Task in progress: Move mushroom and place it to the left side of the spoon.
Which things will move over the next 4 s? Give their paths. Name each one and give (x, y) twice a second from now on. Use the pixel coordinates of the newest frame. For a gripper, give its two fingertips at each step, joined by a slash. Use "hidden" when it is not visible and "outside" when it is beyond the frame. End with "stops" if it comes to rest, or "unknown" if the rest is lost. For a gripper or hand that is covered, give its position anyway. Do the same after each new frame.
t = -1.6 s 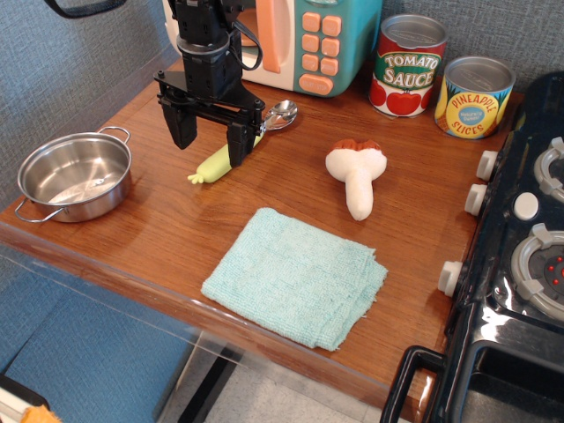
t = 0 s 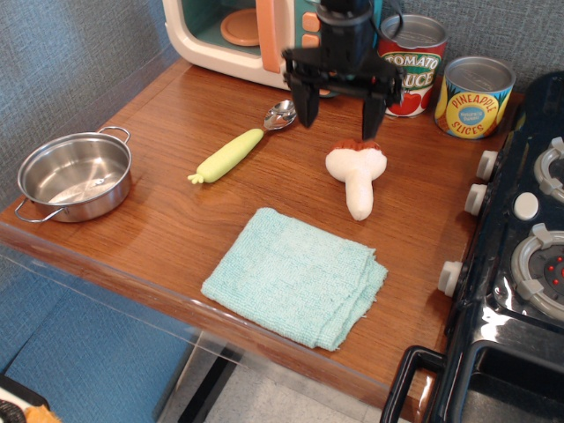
white and brown plush mushroom: (357, 173) (361, 174) (349, 179) (334, 171) (266, 125) (192, 100) (181, 102) (174, 109) (151, 114)
black robot gripper: (307, 126)/(368, 139) (316, 148)/(378, 157) (318, 169)/(372, 177) (311, 166)/(352, 173) (244, 120)/(282, 126) (172, 100)/(209, 105) (160, 94)/(201, 99) (155, 70)/(209, 78) (156, 47)/(211, 55)

